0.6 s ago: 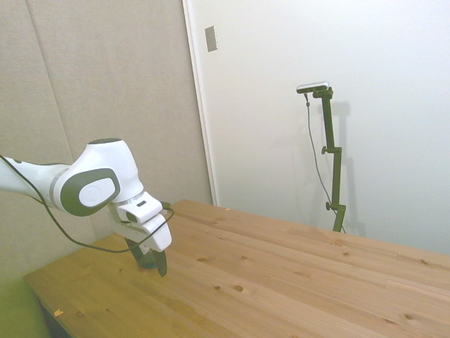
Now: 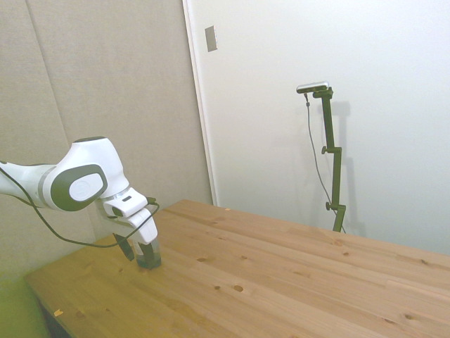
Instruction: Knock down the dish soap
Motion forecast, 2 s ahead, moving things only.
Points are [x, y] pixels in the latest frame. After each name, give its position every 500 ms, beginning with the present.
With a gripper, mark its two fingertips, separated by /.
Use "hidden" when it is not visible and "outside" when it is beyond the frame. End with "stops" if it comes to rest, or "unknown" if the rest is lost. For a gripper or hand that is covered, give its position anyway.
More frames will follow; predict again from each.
clear dish soap bottle: [143, 239] [143, 239] [158, 238] [172, 236] [186, 234]
gripper: [152, 265]/[134, 257] [139, 259]/[128, 254] [132, 246]/[127, 244] [150, 229]/[150, 229] [184, 217]/[184, 217]

